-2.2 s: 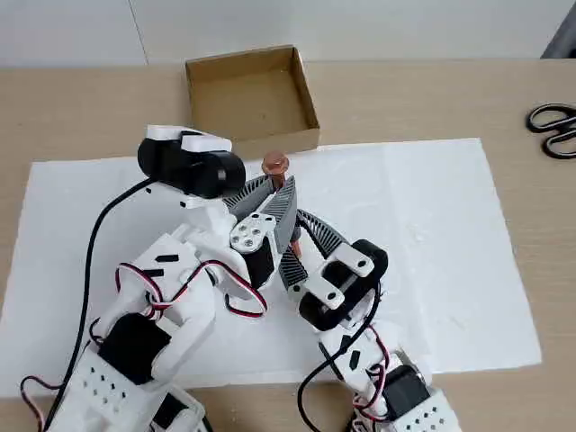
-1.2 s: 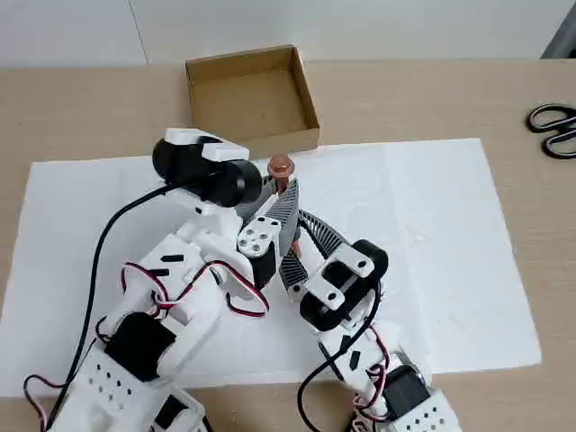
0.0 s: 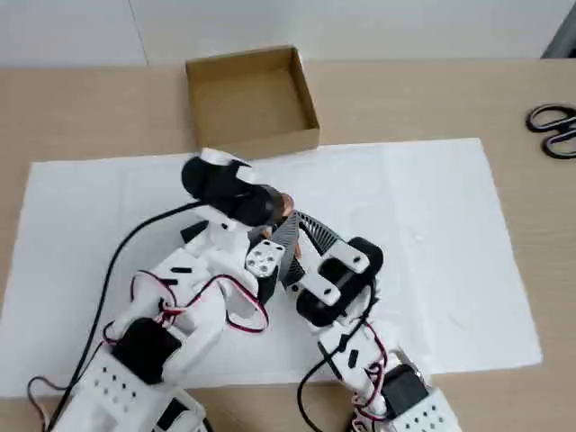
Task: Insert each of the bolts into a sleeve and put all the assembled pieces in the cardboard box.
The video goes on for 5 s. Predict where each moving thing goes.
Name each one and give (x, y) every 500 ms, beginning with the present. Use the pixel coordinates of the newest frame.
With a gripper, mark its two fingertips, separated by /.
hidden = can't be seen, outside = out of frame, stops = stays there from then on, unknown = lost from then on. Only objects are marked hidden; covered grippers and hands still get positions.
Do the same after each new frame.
copper bolt: (286, 217) (290, 215) (292, 220) (287, 218) (287, 219) (287, 220) (291, 226) (313, 229) (345, 216) hidden hidden
black sleeve: hidden hidden (296, 230) (291, 229) (290, 230) (291, 231) (295, 237) (301, 245) hidden hidden hidden
left gripper: (277, 211)/(297, 212) (276, 206)/(308, 219) (265, 208)/(328, 249) (279, 185)/(357, 230) (251, 154)/(315, 181) (198, 126)/(227, 129) (172, 167)/(182, 170) (163, 220)/(172, 221) (162, 240)/(172, 241) stops
right gripper: (274, 225)/(295, 211) (277, 224)/(300, 209) (280, 222)/(303, 207) (275, 224)/(297, 210) (275, 224)/(296, 210) (275, 225)/(297, 210) (280, 230)/(302, 216) (302, 233)/(324, 222) (325, 212)/(348, 204) (295, 164)/(317, 156) (265, 117)/(285, 107)

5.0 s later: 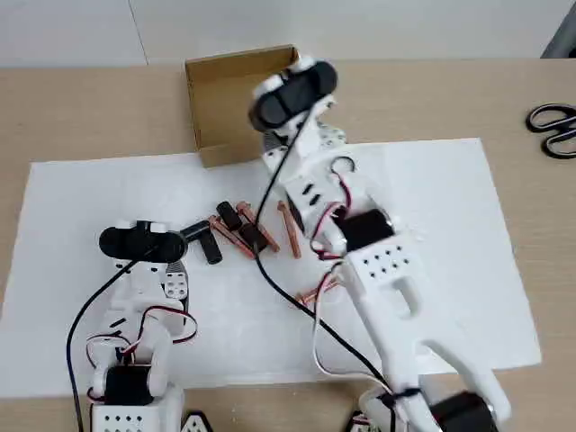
copper bolt: hidden hidden (240, 68) (244, 76) (249, 87) (252, 94) hidden hidden (256, 106) stops
black sleeve: hidden hidden (241, 74) (245, 82) (250, 93) (253, 100) hidden hidden (261, 119) stops
left gripper: (163, 243)/(173, 244) (163, 243)/(173, 244) (163, 243)/(173, 244) (163, 243)/(173, 244) (163, 243)/(173, 244) (163, 243)/(173, 244) (163, 243)/(173, 244) (155, 244)/(165, 245) (118, 249)/(128, 250) (103, 251)/(112, 252) (103, 251)/(112, 252)
right gripper: (265, 117)/(285, 107) (250, 99)/(271, 90) (236, 80)/(256, 73) (237, 85)/(257, 78) (242, 95)/(261, 88) (244, 101)/(267, 95) (244, 99)/(273, 92) (244, 100)/(273, 92) (227, 131)/(256, 120) (215, 165)/(244, 152) (219, 205)/(245, 191)

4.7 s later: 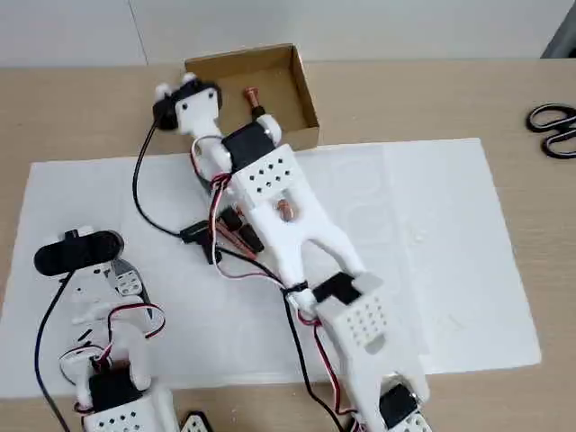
right gripper: (214, 187)/(242, 175) (221, 217)/(248, 203) (229, 231)/(255, 217) (228, 231)/(254, 216) (228, 231)/(254, 216) (228, 231)/(254, 216) (234, 236)/(259, 221) (237, 240)/(260, 224) (238, 242)/(259, 228) stops

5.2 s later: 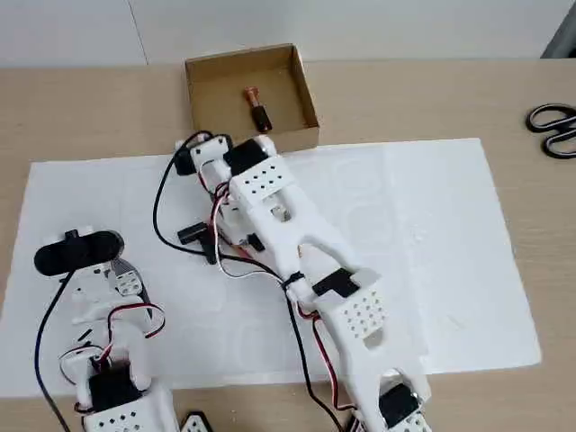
left gripper: (103, 251)/(112, 252) (103, 251)/(112, 252) (103, 251)/(112, 252) (103, 251)/(112, 252) (103, 251)/(112, 252) (103, 251)/(113, 252) (105, 265)/(115, 265) (135, 269)/(145, 270) (131, 248)/(142, 248) (199, 224)/(209, 225) (251, 207)/(262, 207)
right gripper: (240, 240)/(258, 228) (247, 226)/(266, 214) (257, 227)/(276, 215) (271, 242)/(292, 230) (288, 259)/(310, 248) (352, 224)/(375, 218) (369, 226)/(392, 222) (389, 225)/(413, 223) (401, 224)/(425, 222) (380, 227)/(404, 223) (372, 230)/(395, 225)

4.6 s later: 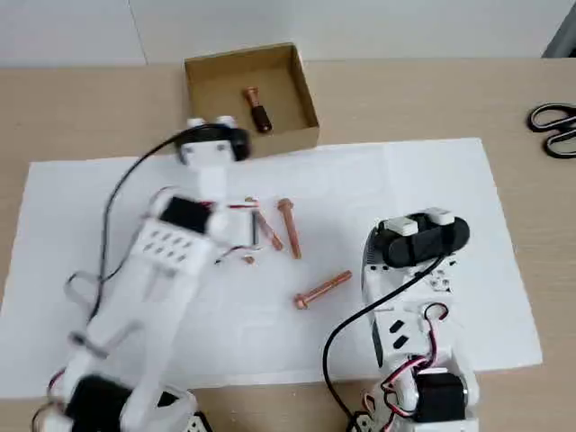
copper bolt: (290, 228) (290, 228) (290, 228) (290, 228) (290, 228) (290, 228) (290, 228) (290, 228) (293, 224) (296, 219) (293, 206)
left gripper: (216, 219)/(227, 220) (259, 204)/(270, 204) (270, 205)/(282, 204) (272, 210)/(285, 209) (274, 216)/(293, 213) (276, 222)/(304, 217) (277, 229)/(307, 224) (278, 231)/(306, 226) (282, 225)/(304, 221) (289, 217)/(301, 214) (286, 203)/(299, 201)

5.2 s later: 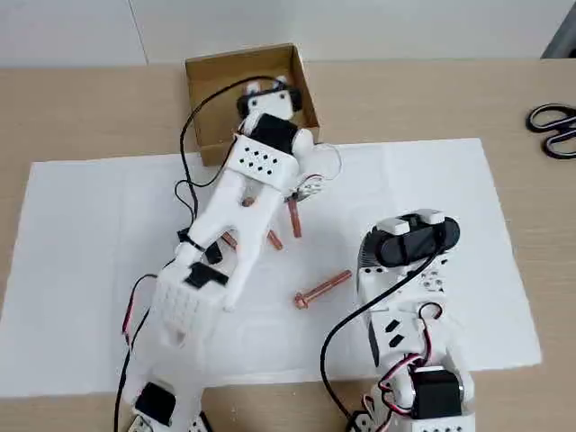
black sleeve: hidden hidden hidden (331, 237) (321, 228) (311, 219) (305, 215) (306, 218) (307, 220) hidden hidden
copper bolt: (292, 205) (279, 204) (265, 202) (250, 196) (229, 174) (208, 153) (213, 142) (259, 149) (304, 156) (304, 169) (303, 182)
left gripper: (285, 202)/(299, 200) (271, 199)/(286, 198) (258, 196)/(272, 195) (242, 189)/(258, 188) (220, 165)/(236, 163) (197, 140)/(215, 138) (202, 127)/(221, 126) (248, 131)/(269, 132) (294, 136)/(318, 139) (294, 149)/(318, 152) (293, 162)/(318, 165)
right gripper: (370, 231)/(393, 226) (353, 234)/(376, 227) (335, 237)/(359, 229) (319, 237)/(342, 228) (308, 227)/(331, 217) (297, 217)/(320, 205) (291, 211)/(314, 199) (292, 214)/(315, 201) (292, 216)/(316, 203) stops

